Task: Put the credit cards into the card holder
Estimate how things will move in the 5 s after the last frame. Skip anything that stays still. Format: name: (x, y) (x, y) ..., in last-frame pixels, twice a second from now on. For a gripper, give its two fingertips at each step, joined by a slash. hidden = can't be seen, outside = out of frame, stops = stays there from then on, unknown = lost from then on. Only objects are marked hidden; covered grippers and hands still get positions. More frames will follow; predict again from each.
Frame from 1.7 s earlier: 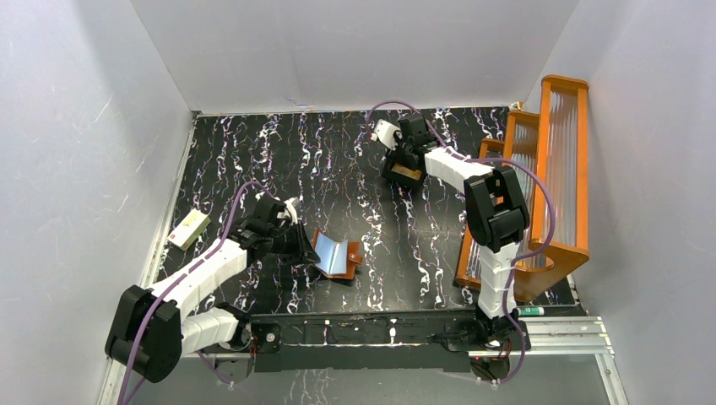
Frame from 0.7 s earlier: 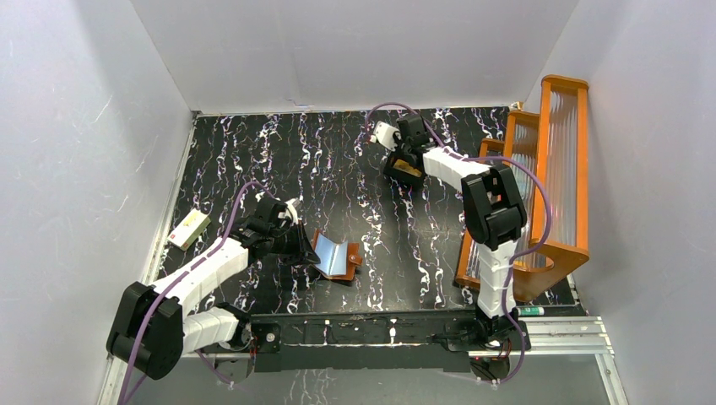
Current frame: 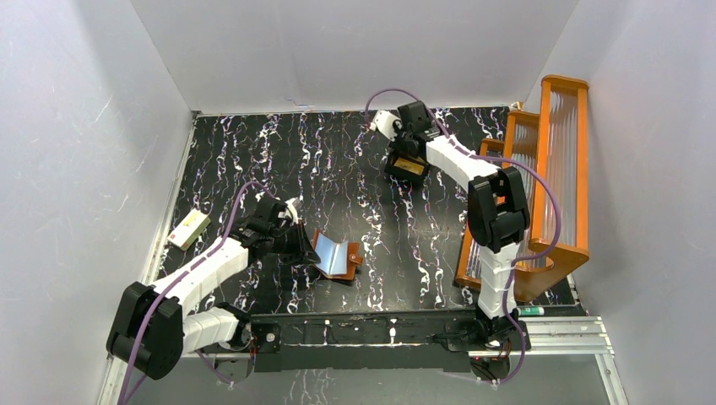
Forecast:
brown leather card holder: (336, 257) (344, 234) (346, 241) (342, 247) (344, 245) (348, 241) (349, 243) (350, 253) (349, 259) (346, 261) (345, 264)
gold credit card: hidden hidden (355, 185) (350, 211) (347, 218) (345, 221) (345, 226) (356, 244) (362, 255) (358, 256) (355, 261)
robot's left gripper: (319, 260)/(319, 260) (329, 240)/(329, 240) (331, 249)/(332, 249) (329, 258)/(330, 257) (330, 260)/(331, 260) (332, 245)/(333, 245) (330, 253)/(330, 253) (330, 274)/(335, 271) (326, 270)/(329, 268) (323, 272)/(323, 272) (320, 277)/(320, 277)
robot's right gripper: (414, 145)/(414, 145) (381, 158)/(381, 158) (358, 182)/(358, 182) (359, 215)/(359, 215) (354, 229)/(354, 229) (354, 226)/(354, 226) (349, 223)/(349, 223) (369, 251)/(369, 251) (370, 251)/(370, 251) (365, 257)/(365, 257) (363, 256)/(363, 256)

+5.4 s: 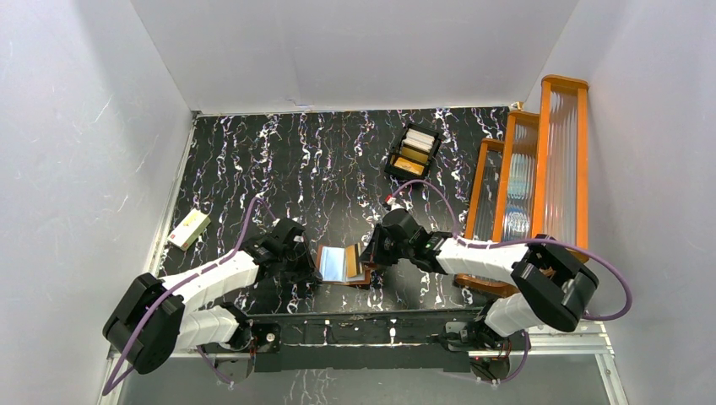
robot's right gripper: (361, 258)/(361, 258) (359, 261)/(359, 261) (362, 264)/(362, 264) (359, 265)/(359, 265) (357, 267)/(357, 267) (357, 265)/(357, 265) (353, 262)/(353, 263) (350, 257)/(358, 260) (349, 256)/(360, 260) (347, 258)/(353, 260) (345, 260)/(352, 262)

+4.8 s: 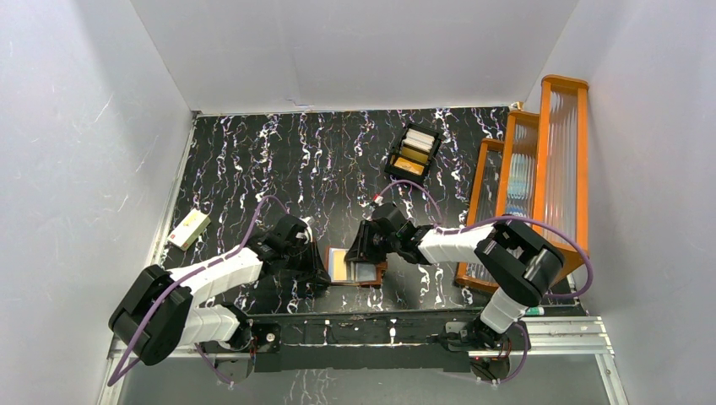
brown leather card holder: (355, 267) (355, 266) (356, 262) (356, 262) (357, 262) (353, 256) (348, 247) (351, 255) (353, 259) (355, 263) (358, 267)
robot's left gripper: (330, 280)/(330, 280) (330, 278)/(330, 278) (335, 271)/(335, 271) (334, 267)/(340, 266) (338, 265)/(338, 265) (339, 264)/(339, 264) (330, 249)/(330, 249) (332, 257)/(332, 257) (338, 266)/(338, 266) (340, 266)/(340, 266) (337, 271)/(338, 271)
robot's right gripper: (345, 258)/(352, 260) (348, 261)/(355, 263) (354, 263)/(359, 264) (355, 265)/(360, 266) (354, 265)/(358, 266) (350, 264)/(357, 265) (356, 256)/(367, 257) (353, 254)/(362, 255) (364, 241)/(379, 241) (389, 165)/(407, 160) (416, 160)/(431, 148)

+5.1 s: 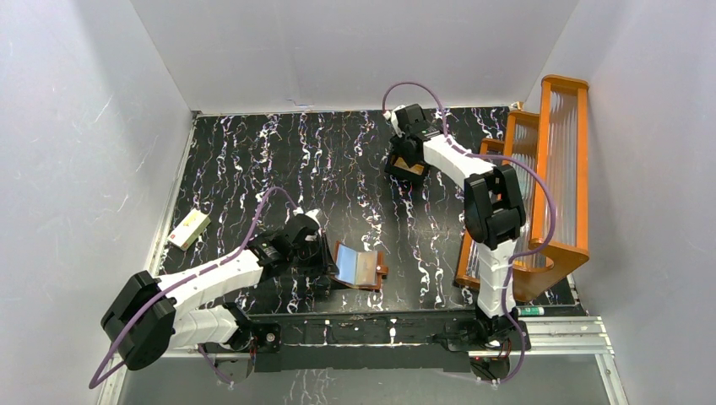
gold credit card: hidden hidden hidden hidden hidden hidden hidden (395, 145) (363, 206) (360, 232) (357, 254)
robot's right gripper: (414, 159)/(429, 148) (416, 157)/(426, 143) (417, 159)/(426, 145) (422, 152)/(425, 146) (423, 148)/(425, 144) (426, 147)/(427, 145) (426, 144)/(426, 144) (420, 136)/(420, 136) (377, 163)/(377, 163) (370, 243)/(370, 243) (362, 257)/(362, 257)

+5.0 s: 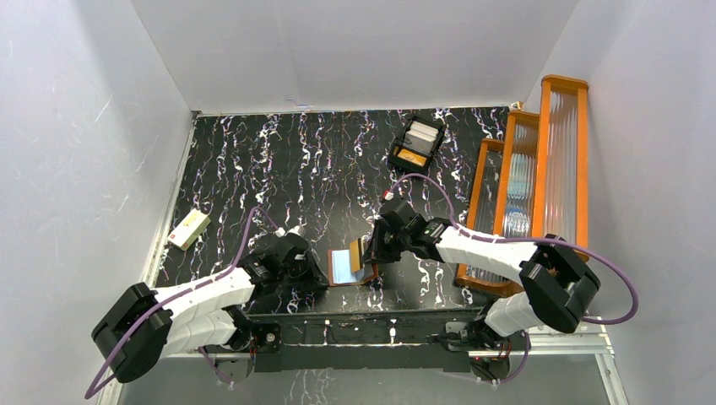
brown leather card holder: (354, 266) (355, 266) (355, 267) (360, 268) (368, 267) (366, 267) (364, 268) stops
gold credit card: (357, 255) (364, 256) (365, 260) (370, 257) (375, 259) (375, 262) (373, 264) (370, 265) (368, 267) (364, 268) (361, 270)
robot's left gripper: (328, 282)/(328, 282) (325, 283)/(325, 283) (323, 284)/(324, 283) (327, 280)/(339, 276) (337, 277)/(351, 272) (344, 275)/(344, 275) (341, 278)/(341, 278) stops
robot's right gripper: (363, 260)/(363, 260) (372, 261)/(372, 261) (373, 265)/(373, 265) (378, 261)/(378, 261) (384, 264)/(384, 264) (381, 266)/(381, 266) (375, 264)/(375, 264) (377, 269)/(377, 269) (373, 272)/(373, 272) stops

